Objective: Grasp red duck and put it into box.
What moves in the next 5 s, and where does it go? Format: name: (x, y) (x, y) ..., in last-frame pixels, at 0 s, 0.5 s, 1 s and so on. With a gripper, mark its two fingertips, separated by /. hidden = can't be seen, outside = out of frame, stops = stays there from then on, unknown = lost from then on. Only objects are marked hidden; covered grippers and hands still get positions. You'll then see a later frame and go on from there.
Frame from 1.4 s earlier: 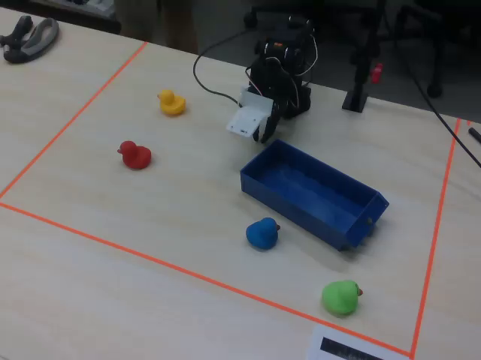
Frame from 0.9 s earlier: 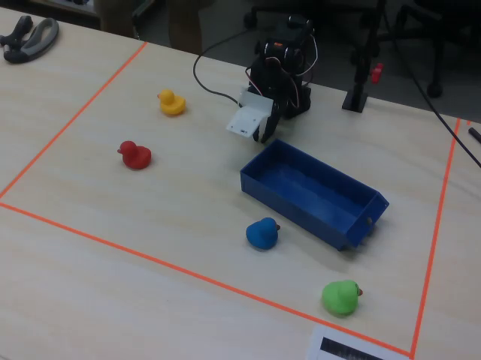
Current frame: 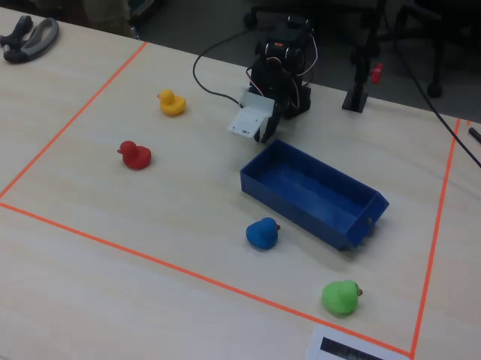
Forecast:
red rubber duck: (135, 155) (135, 155) (135, 155) (135, 155) (135, 155) (135, 155) (135, 155) (148, 150) (224, 134) (284, 152) (302, 169)
gripper: (260, 142)/(260, 143) (227, 118)/(229, 119) (137, 64)/(142, 74) (104, 77)/(109, 95) (109, 123)/(115, 141) (118, 143)/(123, 161) (129, 151)/(134, 168) (132, 155)/(135, 163) (168, 132)/(170, 134) (307, 158)/(312, 159) (298, 176)/(302, 178)

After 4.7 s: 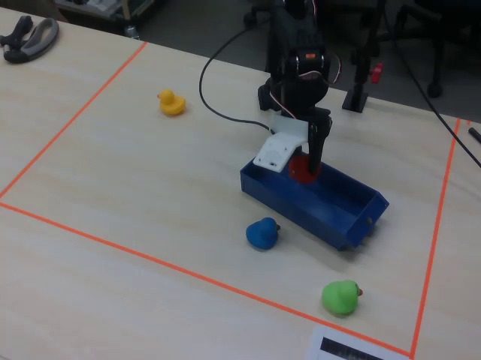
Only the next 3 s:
red rubber duck: (304, 168) (301, 170) (295, 178) (289, 186) (284, 193) stops
gripper: (302, 173)/(306, 174) (299, 174)/(304, 176) (274, 162)/(290, 168) (235, 86)/(235, 86) (247, 133)/(247, 133) (251, 139)/(251, 139) (251, 139)/(252, 140)

